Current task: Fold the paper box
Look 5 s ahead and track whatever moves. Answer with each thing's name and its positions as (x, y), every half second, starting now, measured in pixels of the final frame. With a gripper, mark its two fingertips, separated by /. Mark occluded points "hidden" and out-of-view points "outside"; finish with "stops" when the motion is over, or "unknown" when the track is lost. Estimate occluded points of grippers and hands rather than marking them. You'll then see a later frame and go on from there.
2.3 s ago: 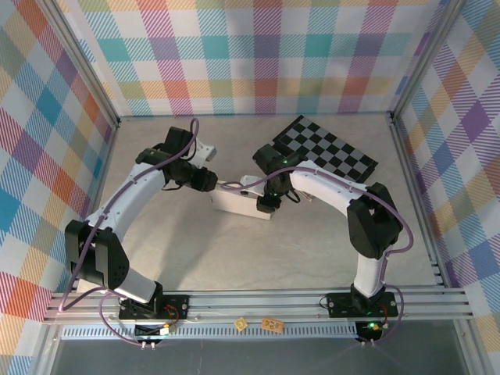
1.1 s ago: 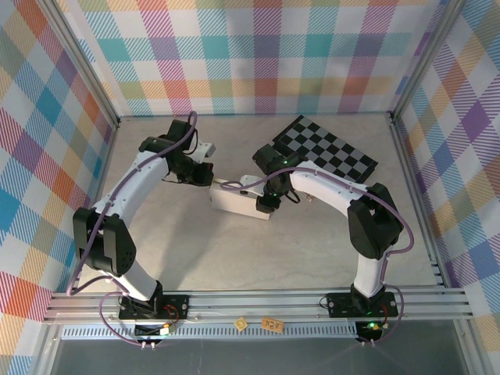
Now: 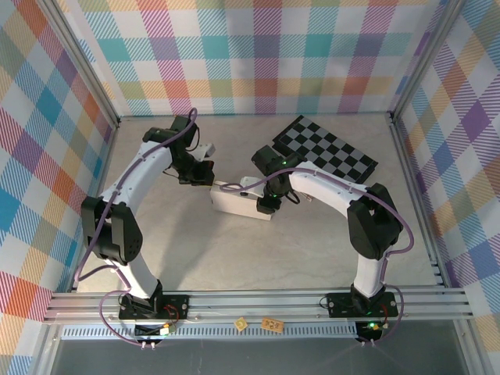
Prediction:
robot's right gripper: (263, 208)/(264, 202) (263, 209)/(265, 202) (264, 209)/(266, 202) (264, 208)/(266, 201) (262, 209)/(266, 196) (262, 206)/(272, 190) (274, 170)/(291, 177) (276, 183)/(280, 206) (274, 186)/(276, 202) (275, 188)/(277, 197) (275, 186)/(276, 193)

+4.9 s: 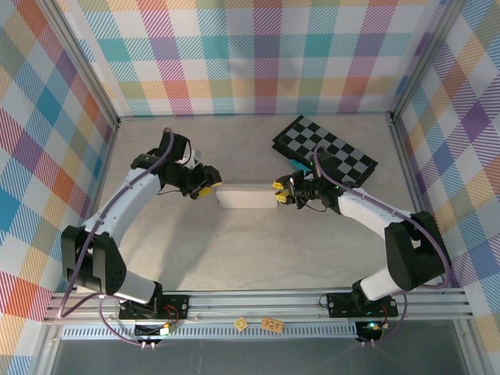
robot's right gripper: (274, 186)/(276, 193) (274, 186)/(276, 192) (274, 186)/(276, 191) (275, 185)/(276, 188) (275, 182)/(276, 184) (275, 180)/(275, 181) stops

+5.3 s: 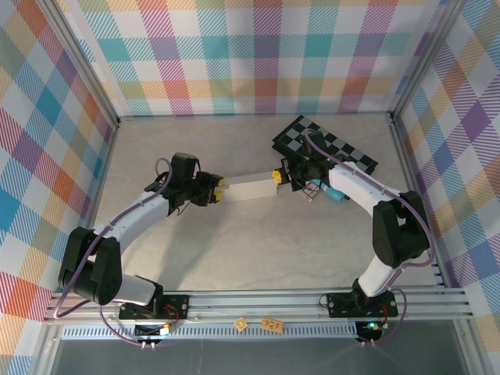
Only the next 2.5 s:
white cardboard box: (248, 187) (251, 193) (257, 206) (260, 213) stops
robot's left gripper: (222, 192)/(224, 185) (216, 197)/(219, 187) (204, 192)/(212, 180) (163, 176)/(187, 161) (147, 196)/(176, 192) (154, 196)/(179, 191)
robot's right gripper: (274, 178)/(274, 178) (280, 187)/(282, 192) (289, 191)/(304, 214) (348, 185)/(377, 197) (338, 201)/(366, 205) (340, 182)/(365, 185)

